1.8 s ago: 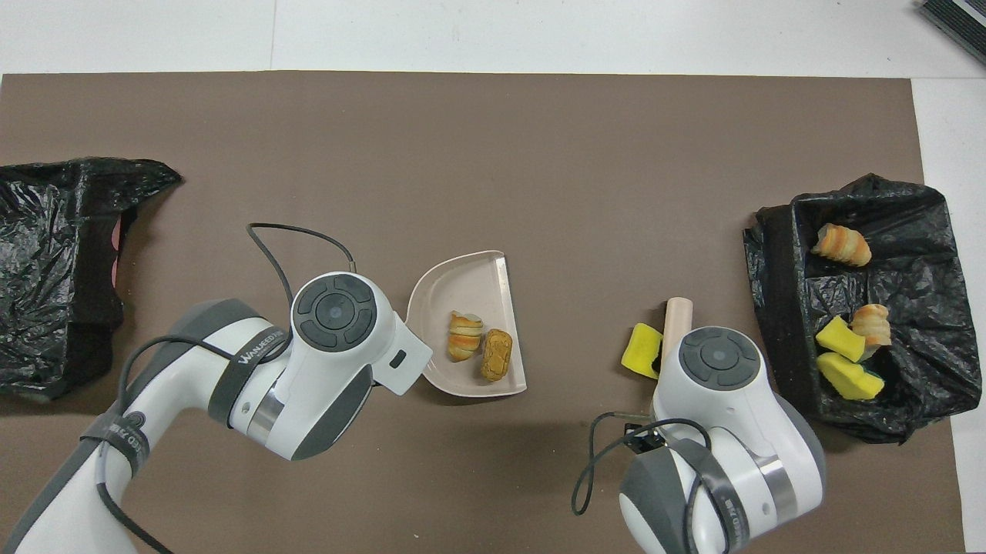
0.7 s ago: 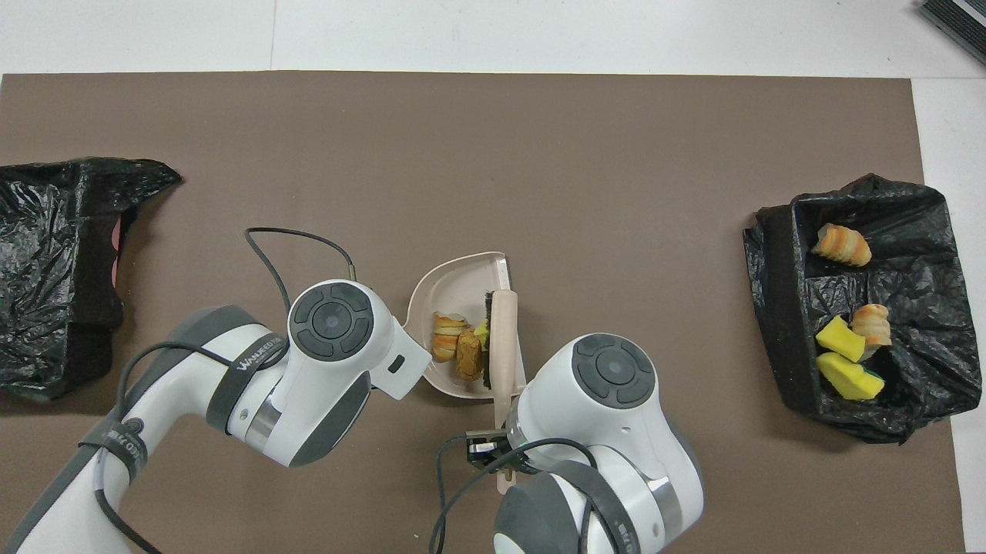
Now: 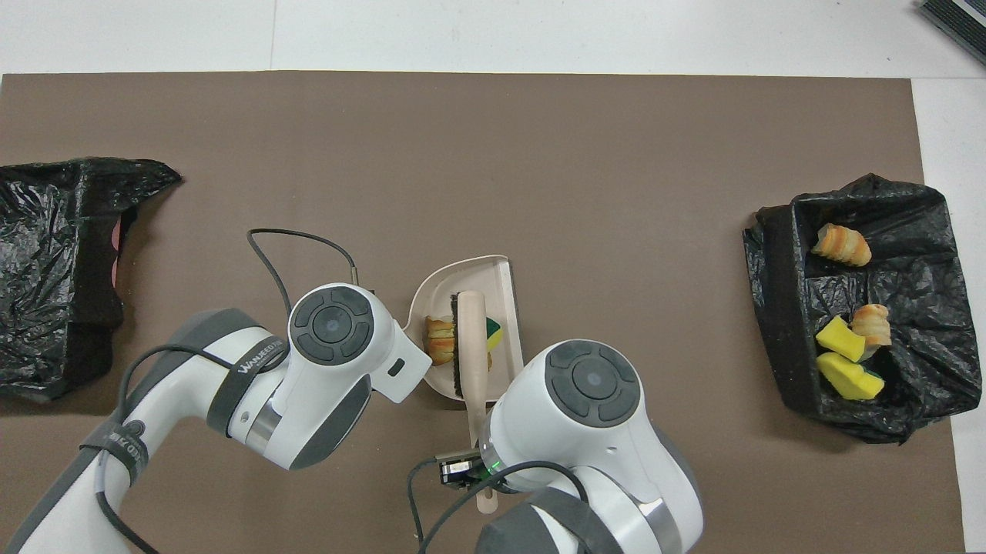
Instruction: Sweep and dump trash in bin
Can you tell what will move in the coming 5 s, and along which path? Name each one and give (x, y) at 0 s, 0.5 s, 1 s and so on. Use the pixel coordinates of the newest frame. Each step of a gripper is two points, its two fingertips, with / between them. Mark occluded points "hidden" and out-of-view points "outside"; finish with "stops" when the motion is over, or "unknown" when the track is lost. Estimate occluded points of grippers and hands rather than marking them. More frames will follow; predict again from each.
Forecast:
beige dustpan: (454, 331) (453, 331) (409, 288) (348, 248) (239, 231) (116, 249) (5, 264) (7, 261) (0, 259) hidden hidden
beige hand brush: (476, 394) (488, 412) (499, 438) (494, 463) (460, 479) (460, 474) stops
yellow sponge piece: (485, 336) (485, 291) (439, 249) (377, 209) (270, 189) (140, 207) (23, 223) hidden hidden hidden hidden
striped croissant piece: (441, 340) (439, 339) (393, 299) (333, 263) (230, 246) (109, 264) (2, 277) hidden (2, 266) (24, 260) (25, 260)
brown nugget: hidden (467, 346) (426, 308) (368, 272) (261, 257) (137, 278) (22, 294) hidden (29, 269) (55, 244) (56, 243)
robot's left gripper: (375, 350)/(373, 331) (372, 348)/(370, 329) (334, 315)/(333, 296) (257, 263)/(255, 243) (147, 248)/(147, 227) (8, 269)/(10, 246) outside outside outside outside outside
robot's right gripper: (492, 477)/(473, 479) (511, 501)/(491, 505) (550, 529)/(531, 534) outside outside outside (486, 547)/(456, 550) (491, 487)/(428, 486) (618, 404)/(544, 392) (786, 339)/(699, 321) (875, 314)/(777, 295)

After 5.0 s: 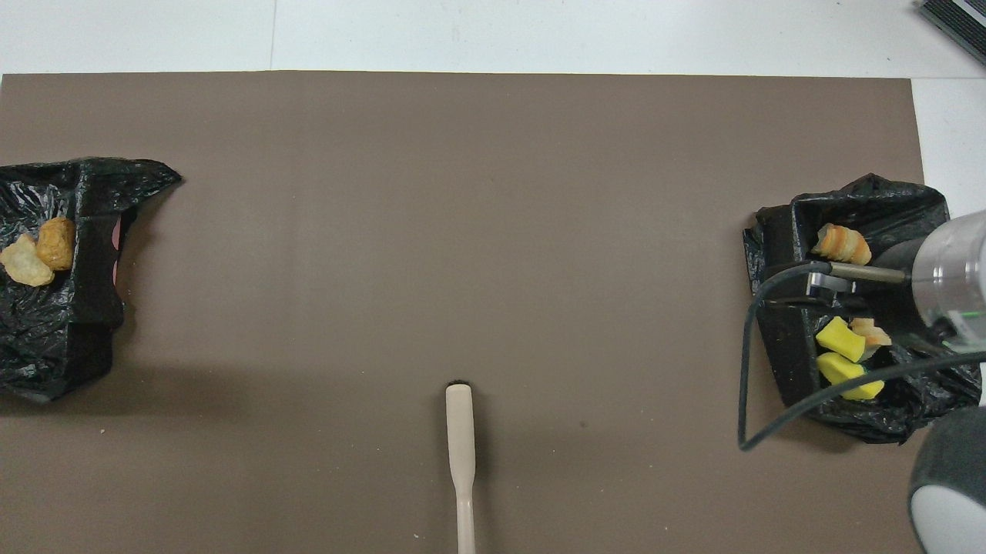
beige dustpan: hidden hidden hidden (12, 259) (122, 246) (188, 250) (292, 249) (404, 243) (448, 244) stops
robot's left gripper: outside outside outside outside (1, 308)/outside (100, 337)/(80, 323) (269, 340)/(246, 331) (409, 326)/(388, 322) (454, 314)/(435, 314) (460, 288)/(401, 291) (342, 241)/(275, 246)
robot's right gripper: (876, 313)/(778, 294) (903, 289)/(805, 276) (909, 288)/(810, 274) (908, 290)/(809, 276) (909, 290)/(811, 276) (931, 286)/(832, 273) (956, 285)/(858, 269) (956, 282)/(858, 272) (968, 282)/(870, 271) (957, 283)/(861, 273) (957, 283)/(861, 273)

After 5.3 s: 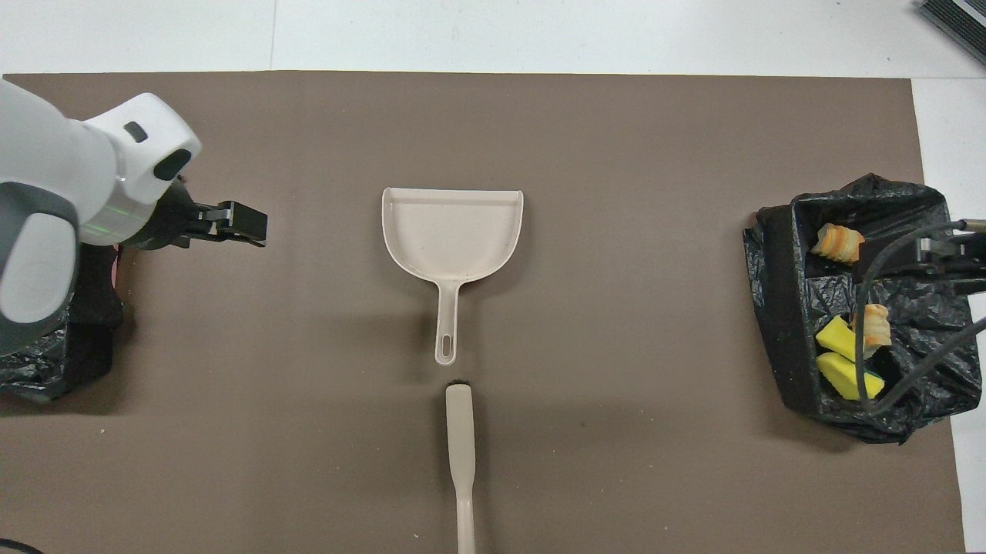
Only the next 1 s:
robot's left gripper: (257, 236)/(186, 238) (148, 238)/(72, 240) (97, 254)/(11, 253)

